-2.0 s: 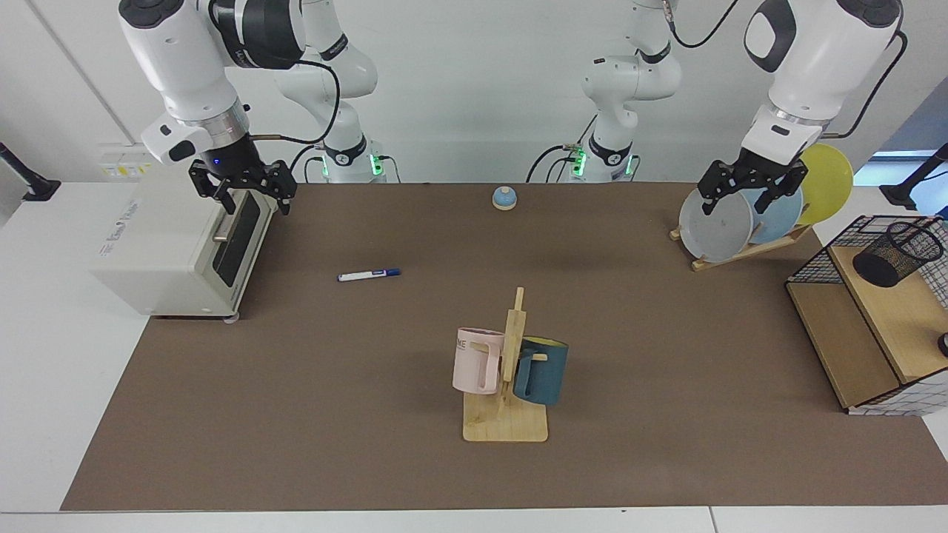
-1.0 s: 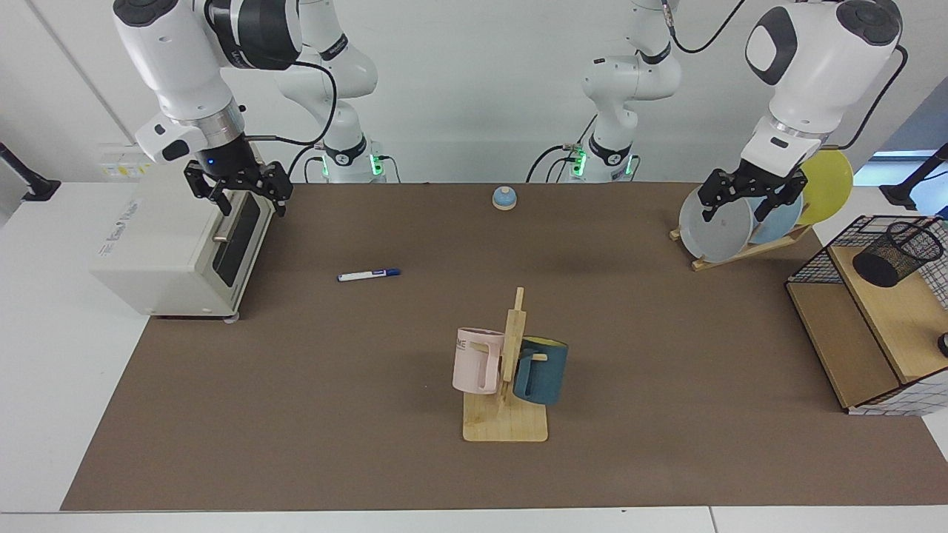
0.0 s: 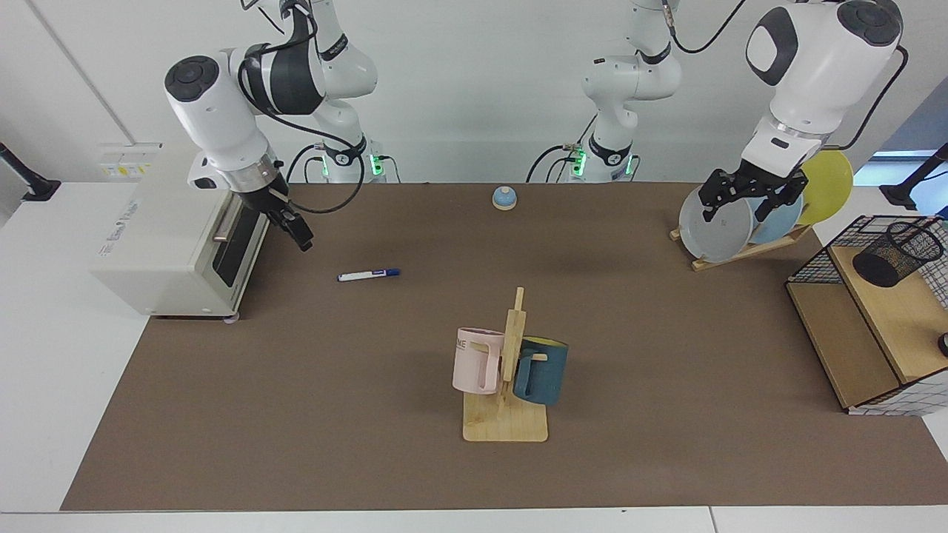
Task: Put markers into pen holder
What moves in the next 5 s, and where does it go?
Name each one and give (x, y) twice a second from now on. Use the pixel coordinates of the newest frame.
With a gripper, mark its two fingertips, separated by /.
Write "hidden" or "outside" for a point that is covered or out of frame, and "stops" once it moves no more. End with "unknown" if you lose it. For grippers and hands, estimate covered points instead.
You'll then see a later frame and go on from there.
white marker with blue cap: (369, 274) (369, 274) (369, 274) (369, 274) (369, 274) (382, 269) (413, 256) (472, 230) (540, 211) (575, 200) (583, 191)
robot's left gripper: (708, 219)/(758, 219) (708, 219)/(757, 219) (708, 219)/(757, 219) (708, 219)/(757, 220) (707, 220)/(756, 220) (707, 220)/(756, 220) (707, 218)/(758, 222) (707, 200)/(756, 217) (679, 190)/(723, 215) (660, 196)/(692, 229) (665, 208)/(675, 240)
robot's right gripper: (314, 227)/(328, 258) (335, 240)/(339, 273) (347, 252)/(347, 285) (350, 256)/(350, 288) (351, 265)/(351, 284) (352, 272)/(352, 278) (388, 261)/(388, 267) (437, 241)/(437, 248) (517, 218)/(516, 224) (550, 208)/(548, 214) (554, 204)/(556, 208)

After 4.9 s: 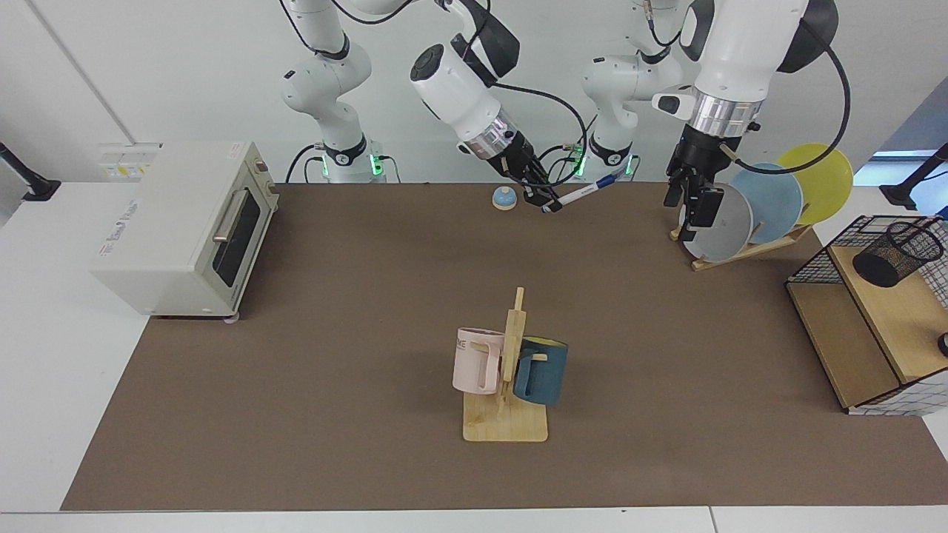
white marker with blue cap: (585, 191) (576, 190) (583, 193) (588, 196) (591, 197) (591, 197) (591, 199) (619, 208) (689, 213) (767, 210) (846, 198)
robot's left gripper: (669, 207)/(685, 240) (650, 201)/(652, 235) (641, 187)/(651, 223) (623, 181)/(631, 215) (616, 192)/(619, 206) (618, 196)/(619, 200) (621, 196)/(622, 200) (644, 199)/(646, 203) (720, 203)/(724, 207) (802, 191)/(807, 194) (896, 171)/(902, 175)
robot's right gripper: (558, 204)/(558, 209) (552, 204)/(554, 209) (555, 208)/(556, 213) (565, 209)/(566, 214) (566, 209)/(567, 214) (567, 209)/(568, 214) (563, 203)/(566, 223) (512, 220)/(522, 249) (417, 244)/(439, 269) (307, 245)/(343, 259) (255, 217)/(302, 222)

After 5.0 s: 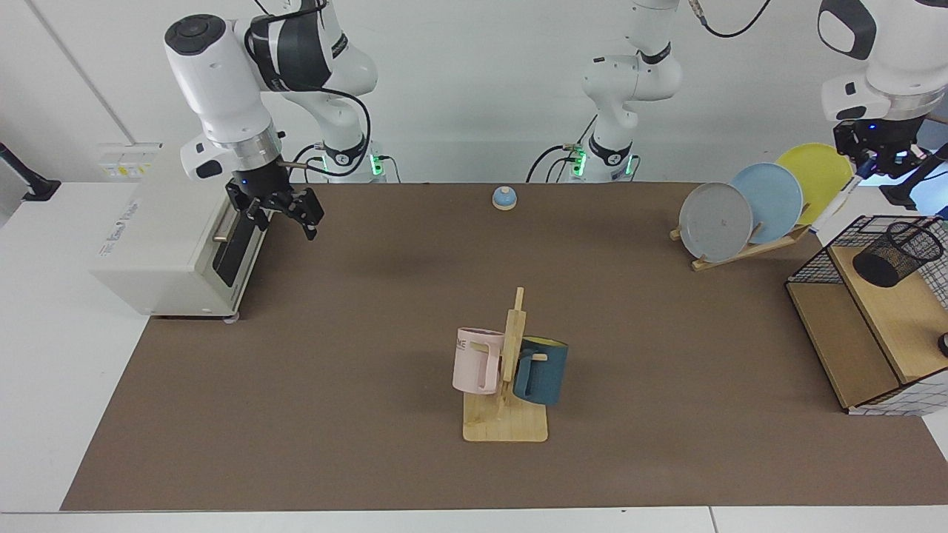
white marker with blue cap: (841, 198) (893, 197) (927, 205) (931, 230) (922, 248) stops
robot's left gripper: (888, 171)/(894, 175) outside outside outside outside (857, 212)/(895, 251) (769, 241)/(819, 265) (718, 247)/(772, 258) (686, 228)/(734, 229) (696, 232)/(744, 236) (707, 217)/(759, 221)
robot's right gripper: (257, 221)/(304, 226) (255, 208)/(302, 212) (244, 196)/(293, 200) (244, 197)/(292, 201) (238, 196)/(287, 201) (237, 199)/(285, 203) (229, 203)/(278, 208) stops

